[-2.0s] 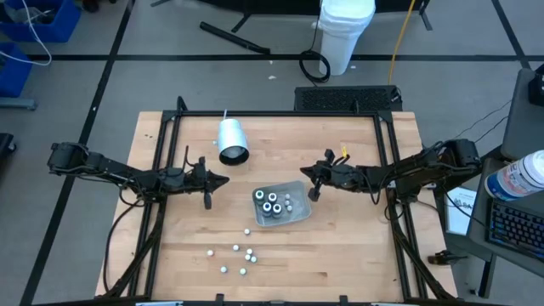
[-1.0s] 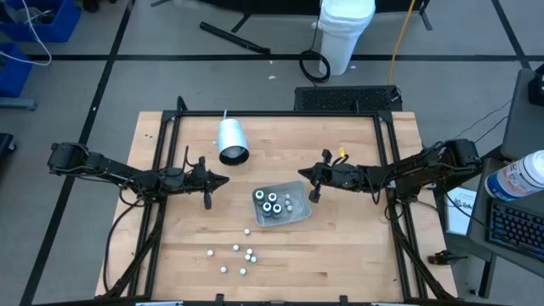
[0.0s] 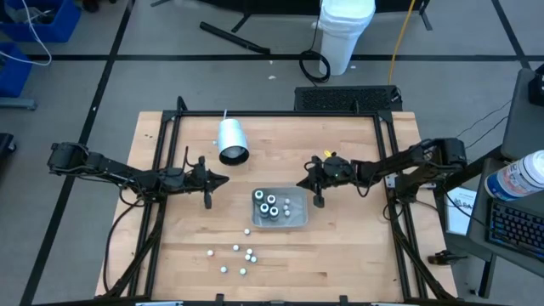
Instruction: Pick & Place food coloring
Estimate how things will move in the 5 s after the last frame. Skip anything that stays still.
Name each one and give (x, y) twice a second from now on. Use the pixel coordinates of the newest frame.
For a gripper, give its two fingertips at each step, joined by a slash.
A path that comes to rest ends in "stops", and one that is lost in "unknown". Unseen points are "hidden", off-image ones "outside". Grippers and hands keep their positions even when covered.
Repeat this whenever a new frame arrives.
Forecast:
robot's right gripper: (296, 185)/(296, 185) (295, 180)/(295, 180) (295, 179)/(295, 179) (295, 179)/(295, 179) (295, 179)/(295, 179) (295, 179)/(295, 179) (290, 180)/(290, 180) (282, 211)/(282, 211) (263, 250)/(263, 250) (247, 274)/(245, 267) (246, 268)/(245, 258)

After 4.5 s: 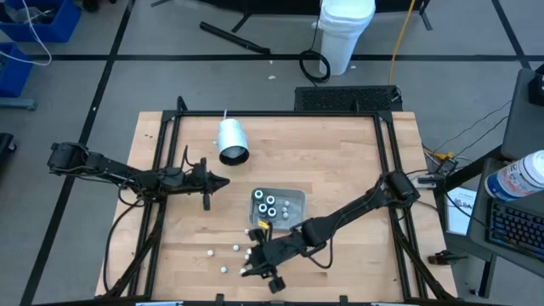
robot's left gripper: (231, 181)/(231, 182) (231, 180)/(231, 181) (231, 180)/(231, 181) (231, 180)/(231, 181) (231, 180)/(231, 181) (231, 181)/(231, 182) (231, 181)/(231, 182) (231, 188)/(231, 189) (235, 187)/(235, 188) (214, 196)/(214, 197) (202, 229)/(202, 231)
robot's right gripper: (247, 274)/(245, 267) (246, 268)/(245, 258) (251, 266)/(251, 256) (253, 264)/(254, 255) (253, 265)/(254, 256) (252, 262)/(253, 253) (254, 265)/(255, 256) (253, 262)/(254, 253) (274, 254)/(274, 245) (302, 226)/(302, 225) (316, 221)/(316, 221)

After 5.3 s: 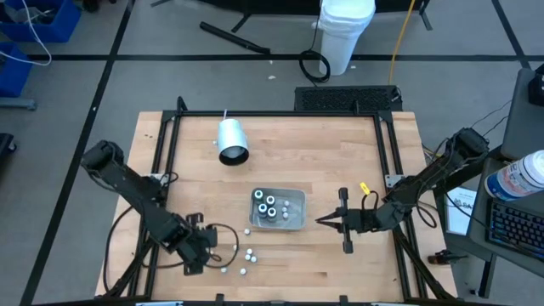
robot's left gripper: (206, 246)/(206, 250) (212, 250)/(211, 261) (212, 251)/(210, 261) (212, 248)/(210, 259) stops

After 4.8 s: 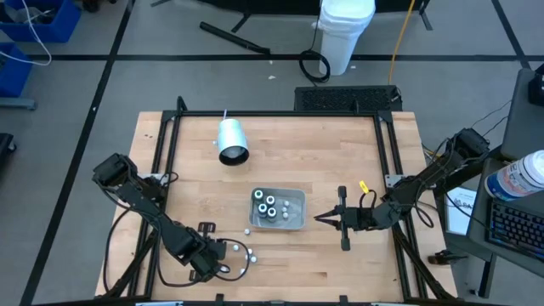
robot's left gripper: (212, 252)/(211, 256) (205, 257)/(204, 261) (217, 243)/(216, 246) (242, 223)/(241, 226) (269, 212)/(268, 215) (297, 205)/(296, 208) (295, 198)/(294, 201) (295, 198)/(294, 200) (298, 197)/(297, 200) (294, 200)/(292, 202) (299, 197)/(295, 205)
robot's right gripper: (314, 218)/(314, 218) (314, 218)/(314, 218) (314, 218)/(314, 218) (315, 220)/(315, 219) (314, 217)/(314, 217) (314, 214)/(314, 214) (327, 217)/(327, 216) (332, 225)/(332, 224) stops

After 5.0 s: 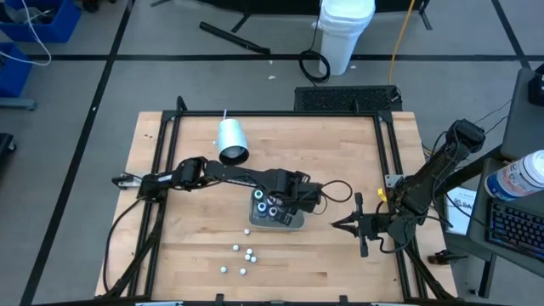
robot's left gripper: (299, 197)/(295, 205) (270, 188)/(267, 197) (235, 219)/(235, 220) (215, 213)/(215, 213) (214, 204)/(214, 204) (217, 198)/(217, 199) stops
robot's right gripper: (333, 225)/(333, 225) (332, 225)/(332, 225) (326, 222)/(326, 221) (319, 217)/(319, 217) (318, 213)/(318, 213) (316, 197)/(316, 196) (317, 194)/(317, 194) (312, 201)/(312, 201) (278, 240)/(278, 240) (262, 240)/(262, 239) (259, 241)/(259, 241)

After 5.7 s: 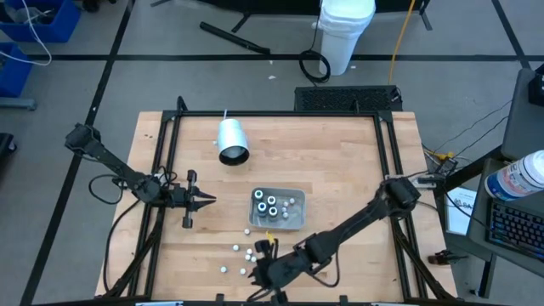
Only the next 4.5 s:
robot's right gripper: (251, 283)/(250, 278) (252, 271)/(251, 261) (251, 263)/(252, 254) (252, 266)/(252, 256) (253, 265)/(254, 256) (252, 266)/(253, 256) (252, 266)/(253, 256) (252, 262)/(252, 259) (255, 264)/(255, 261) (267, 244)/(267, 241)

